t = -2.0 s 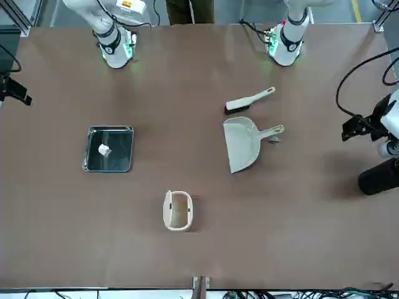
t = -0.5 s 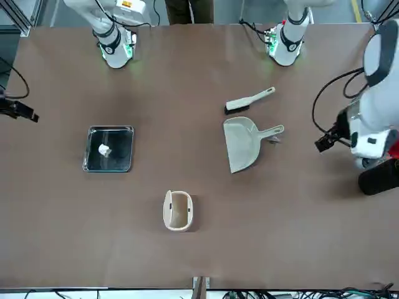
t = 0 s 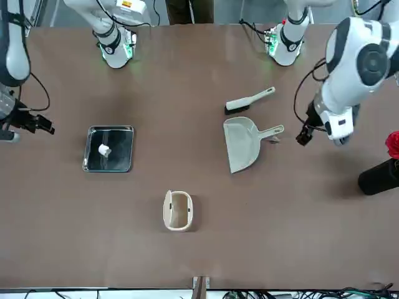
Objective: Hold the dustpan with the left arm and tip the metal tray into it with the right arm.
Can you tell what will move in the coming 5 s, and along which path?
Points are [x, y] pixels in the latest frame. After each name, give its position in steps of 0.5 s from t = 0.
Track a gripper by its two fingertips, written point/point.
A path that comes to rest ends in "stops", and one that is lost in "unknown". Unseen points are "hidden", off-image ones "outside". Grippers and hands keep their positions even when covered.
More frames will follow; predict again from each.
pale green dustpan: [245, 143] [245, 143] [245, 143] [245, 143] [245, 143] [245, 143] [245, 143] [245, 143] [245, 144] [241, 145] [226, 145]
left gripper: [52, 126]/[54, 134] [62, 130]/[63, 138] [72, 136]/[74, 146] [83, 140]/[83, 149] [93, 143]/[93, 151] [94, 145]/[94, 153] [94, 149]/[94, 153] [92, 149]/[92, 153] [90, 149]/[90, 153] [88, 149]/[88, 152] [85, 148]/[85, 152]
right gripper: [302, 145]/[297, 139] [297, 149]/[292, 143] [284, 149]/[279, 141] [279, 146]/[275, 137] [275, 144]/[272, 133] [274, 146]/[271, 133] [273, 143]/[271, 133] [272, 140]/[271, 133] [272, 141]/[271, 134] [268, 143]/[267, 137] [253, 144]/[252, 137]

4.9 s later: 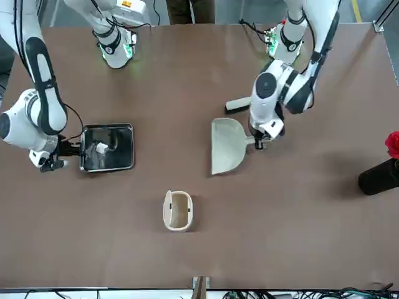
metal tray: [107, 148] [106, 146] [110, 143] [119, 137] [129, 126] [139, 116] [146, 112] [146, 118] [147, 122] stops
crumpled white paper: [102, 148] [101, 146] [105, 144] [125, 144] [150, 146] [161, 140] [166, 134] [164, 137] [163, 142] [167, 141] [179, 142]
pale green dustpan: [231, 145] [205, 142] [185, 140] [178, 138] stops
left gripper: [85, 148]/[85, 152] [84, 147]/[84, 150] [86, 143]/[86, 147] [95, 134]/[94, 138] [108, 121]/[107, 125] [125, 109]/[123, 113] [137, 100]/[135, 103] [143, 104]/[140, 107] [145, 108]/[142, 110] stops
right gripper: [258, 145]/[257, 138] [230, 143]/[230, 136] [209, 141]/[208, 134] [201, 139]/[200, 133] stops

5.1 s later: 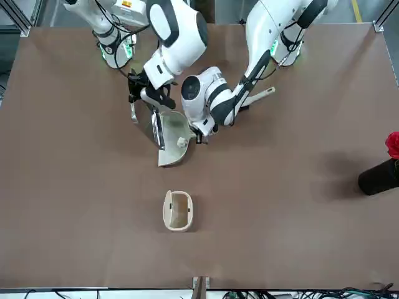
metal tray: [148, 121] [142, 120] [135, 120] [119, 125] [105, 127] [92, 119] [90, 120] [95, 126] [103, 131] [107, 135] [110, 138]
crumpled white paper: [182, 143] [184, 147] [192, 152] [205, 153] [218, 157] [226, 160] [225, 164] [219, 169] [220, 179] [222, 191] [229, 205]
pale green dustpan: [176, 138] [179, 141] [187, 146] [200, 146] [213, 150] [219, 152] [218, 155] [213, 159] [212, 171] [214, 183] [219, 201]
left gripper: [146, 107]/[143, 109] [137, 106]/[134, 109] [126, 109]/[123, 113] [102, 114]/[101, 119] [77, 119]/[77, 123] [65, 117]/[65, 121] [65, 120]/[64, 124] [72, 126]/[71, 130] [83, 133]/[82, 136] [87, 136]/[87, 140] [90, 139]/[89, 143]
right gripper: [199, 140]/[198, 133] [202, 143]/[201, 136] [210, 148]/[209, 141] [224, 151]/[223, 144] [242, 157]/[241, 148] [253, 159]/[252, 150] [255, 163]/[253, 153] [251, 168]/[249, 157] [252, 176]/[249, 164] [252, 184]/[250, 174] [258, 193]/[255, 183]

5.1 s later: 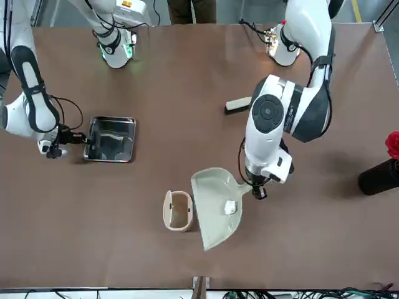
crumpled white paper: [230, 207] [222, 202] [213, 197] [204, 200] [202, 199] [203, 202] [201, 203] [199, 205] [198, 206] stops
pale green dustpan: [219, 205] [218, 214] [214, 218] [213, 221] [211, 219] [211, 222] [207, 222] [204, 222] [201, 223] [199, 221] [196, 220]
left gripper: [90, 140]/[90, 143] [91, 142]/[91, 146] [92, 144]/[92, 147] [92, 145]/[92, 149] [92, 145]/[91, 150] [91, 143]/[90, 151] [82, 145]/[74, 155] [71, 146]/[60, 156] [61, 146]/[47, 156] [52, 140]/[35, 147] [44, 130]/[23, 133]
right gripper: [259, 195]/[256, 185] [255, 197]/[251, 188] [249, 198]/[245, 190] [246, 201]/[243, 192] [242, 200]/[239, 192] [242, 203]/[239, 194] [238, 204]/[235, 195] [235, 206]/[232, 196] [232, 207]/[229, 197] [229, 205]/[226, 195] [225, 204]/[223, 194]

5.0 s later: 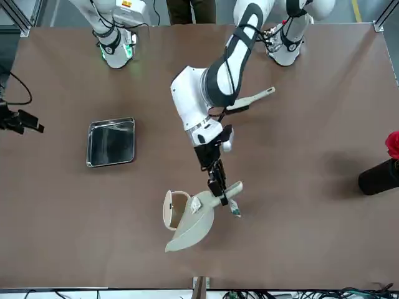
crumpled white paper: [195, 204] [193, 204] [187, 204] hidden hidden hidden [180, 219] stops
pale green dustpan: [196, 220] [195, 219] [194, 217] [194, 217] [198, 214] [218, 194] [237, 166] [240, 152] [240, 142] [239, 142] [237, 145]
left gripper: [44, 130]/[23, 133] [28, 126]/[5, 129] [29, 126]/[4, 126] [27, 126]/[2, 126] [37, 127]/[11, 127] [46, 125]/[19, 125] [52, 122]/[26, 124] [52, 121]/[26, 122] [51, 120]/[25, 119] stops
right gripper: [225, 204]/[223, 194] [223, 203]/[221, 193] [222, 202]/[219, 192] [222, 202]/[219, 192] [229, 196]/[227, 185] [252, 177]/[250, 166] [272, 157]/[271, 147] [273, 151]/[273, 141] [270, 149]/[270, 140] [267, 149]/[267, 141] [265, 151]/[265, 142]

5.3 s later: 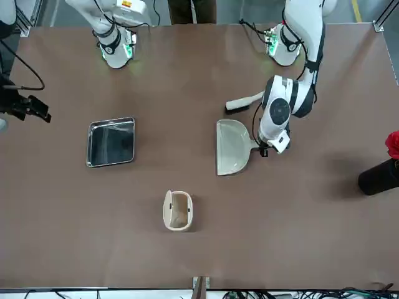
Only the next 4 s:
left gripper: [50, 120]/[24, 119] [51, 120]/[25, 119] [49, 120]/[23, 119] [46, 119]/[19, 117] [45, 118]/[18, 116] [45, 117]/[18, 115] [45, 115]/[18, 114] stops
right gripper: [264, 151]/[264, 143] [264, 151]/[264, 143] [264, 157]/[264, 141] [270, 160]/[269, 145] [289, 157]/[285, 147] [305, 148]/[300, 142] [313, 137]/[309, 130] [320, 123]/[318, 111] [321, 119]/[319, 104]

